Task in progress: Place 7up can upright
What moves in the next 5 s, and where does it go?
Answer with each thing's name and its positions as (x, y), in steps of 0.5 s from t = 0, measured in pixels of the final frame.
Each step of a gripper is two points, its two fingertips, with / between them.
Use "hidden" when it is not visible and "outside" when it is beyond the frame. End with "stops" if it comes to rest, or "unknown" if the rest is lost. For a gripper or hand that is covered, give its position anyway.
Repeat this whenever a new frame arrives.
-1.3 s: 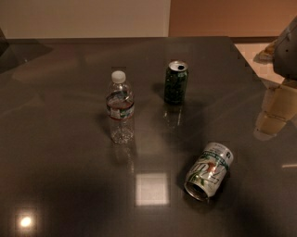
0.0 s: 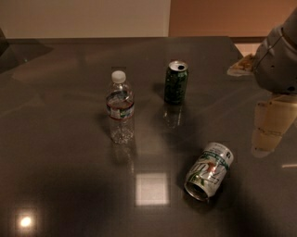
white and green 7up can: (209, 172) (209, 172) (209, 172) (209, 172) (209, 172) (209, 171) (210, 170) (211, 162) (209, 147) (204, 139) (198, 132)
robot gripper with beige fingers: (228, 73)/(257, 156) (207, 93)/(257, 177) (187, 114)/(258, 198) (176, 138)/(255, 210) (169, 153)/(252, 215) (176, 166)/(235, 208) (183, 171)/(220, 198) (184, 159)/(218, 189) (185, 138)/(213, 173) (182, 125)/(203, 159) (180, 113)/(194, 146)

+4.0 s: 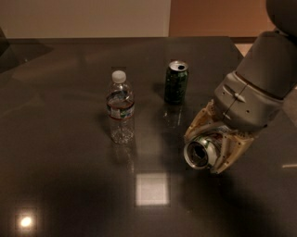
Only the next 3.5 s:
white and green 7up can: (209, 147) (204, 139) (198, 132) (194, 128) (194, 134) (195, 141) (194, 144) (193, 144)
robot gripper with beige fingers: (185, 138)/(213, 173) (182, 125)/(203, 159) (180, 113)/(194, 146) (180, 105)/(187, 137) (184, 112)/(188, 142) (187, 119)/(190, 148) (189, 122)/(190, 152) (188, 122)/(189, 154)

